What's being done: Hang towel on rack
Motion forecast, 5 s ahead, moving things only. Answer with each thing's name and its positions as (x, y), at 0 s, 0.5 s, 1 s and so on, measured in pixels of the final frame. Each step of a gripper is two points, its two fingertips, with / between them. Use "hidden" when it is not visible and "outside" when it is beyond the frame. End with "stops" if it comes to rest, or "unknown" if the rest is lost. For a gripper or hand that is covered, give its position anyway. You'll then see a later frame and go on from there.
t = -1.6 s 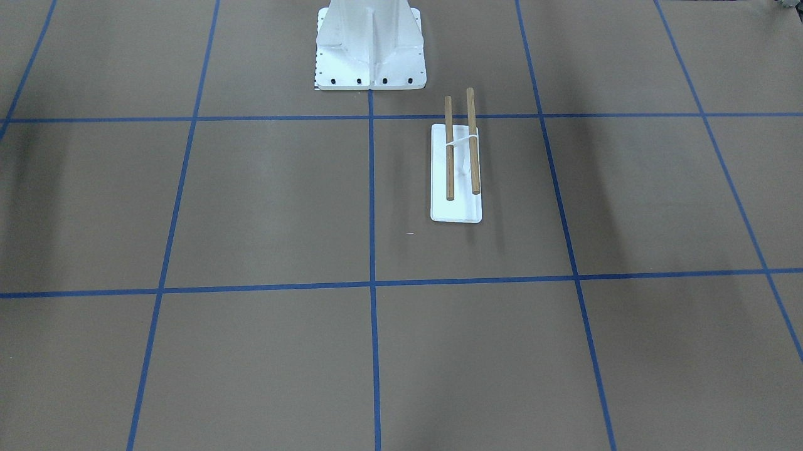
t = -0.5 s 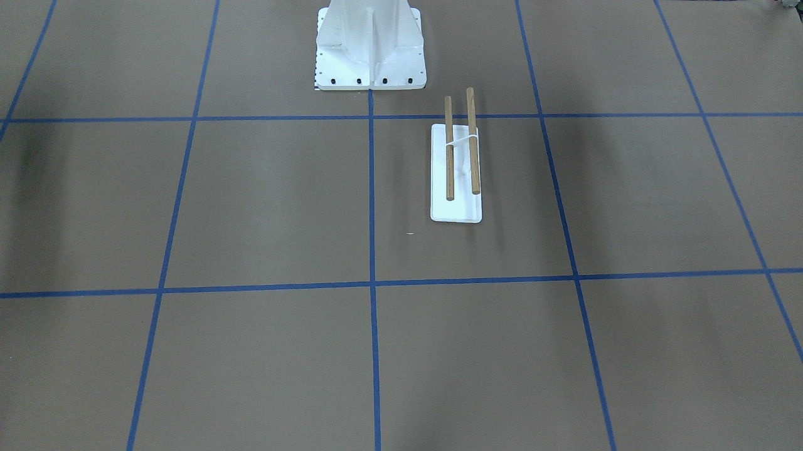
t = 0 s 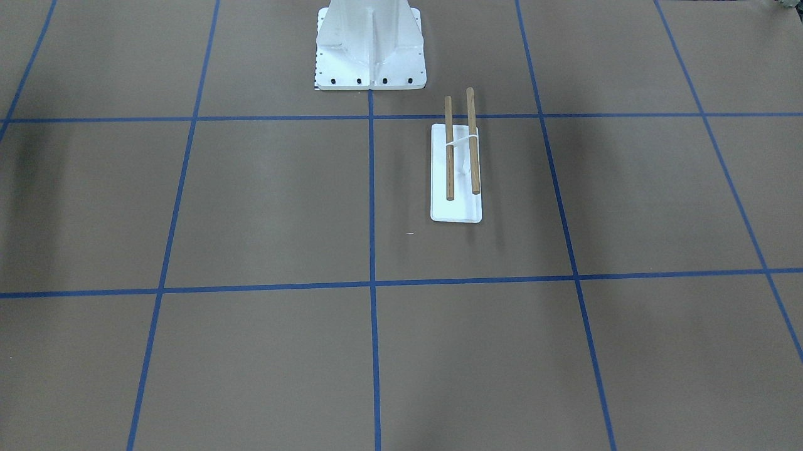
robot's left gripper: outside outside outside outside outside outside outside outside outside outside outside/(770, 211)
robot's right gripper: outside outside outside outside outside outside outside outside outside outside (12, 253)/(11, 254)

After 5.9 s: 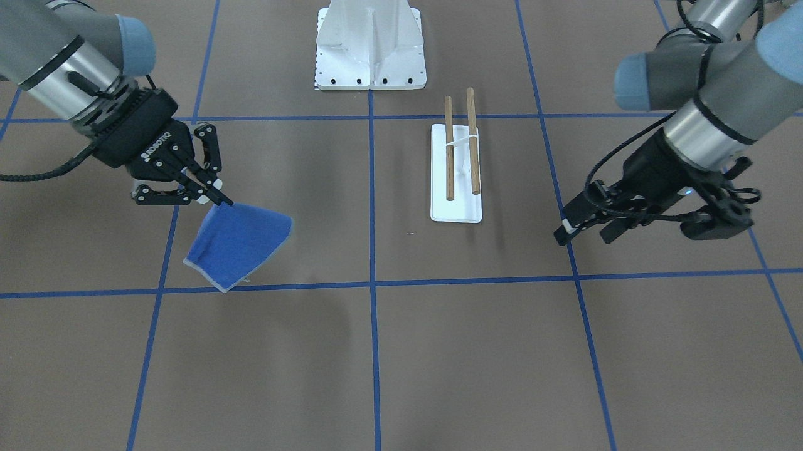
blue towel: (237, 244) (313, 219) (347, 206) (353, 199) (352, 194) (361, 190) (377, 187) (395, 162) (415, 128) (446, 126) (465, 134)
robot's left gripper: (562, 235)/(524, 244) (486, 231)/(470, 261) (424, 218)/(415, 252) (394, 182)/(379, 213) (378, 176)/(366, 194) (371, 185)/(370, 186) (380, 184)/(380, 186) (403, 147)/(402, 148) (426, 118)/(425, 119) (459, 120)/(458, 120) (484, 121)/(481, 124)
robot's right gripper: (260, 198)/(259, 199) (328, 176)/(327, 176) (358, 166)/(357, 167) (359, 168)/(358, 169) (359, 168)/(358, 169) (365, 160)/(357, 166) (363, 137)/(317, 169) (296, 178)/(241, 198) (222, 226)/(161, 243) (142, 268)/(76, 291) (87, 279)/(18, 306)

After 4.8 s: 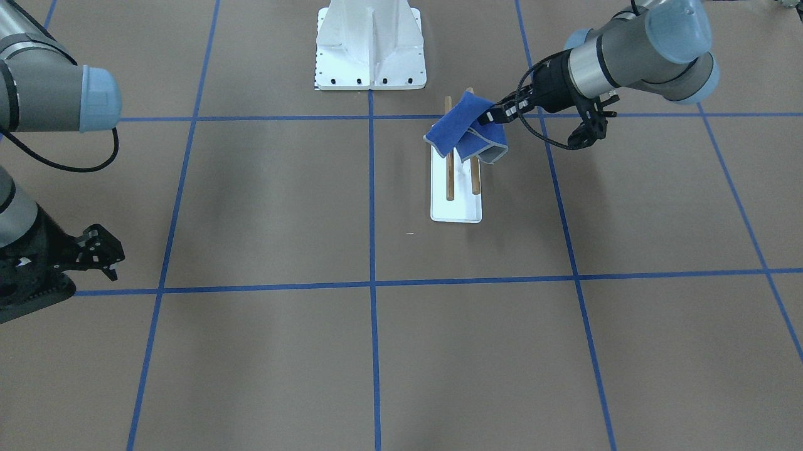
blue towel: (465, 129) (464, 141) (463, 152) (462, 164) stops
robot's left gripper: (481, 118)/(479, 120) (487, 127)/(481, 135) (500, 128)/(482, 149) (521, 150)/(504, 175) (564, 172)/(551, 196) (633, 193)/(616, 203) (722, 210)/(691, 206) outside/(781, 199) outside outside outside
robot's right gripper: (104, 277)/(35, 303) (81, 280)/(11, 306) (78, 280)/(8, 307) (69, 281)/outside (31, 282)/outside outside outside outside outside stops

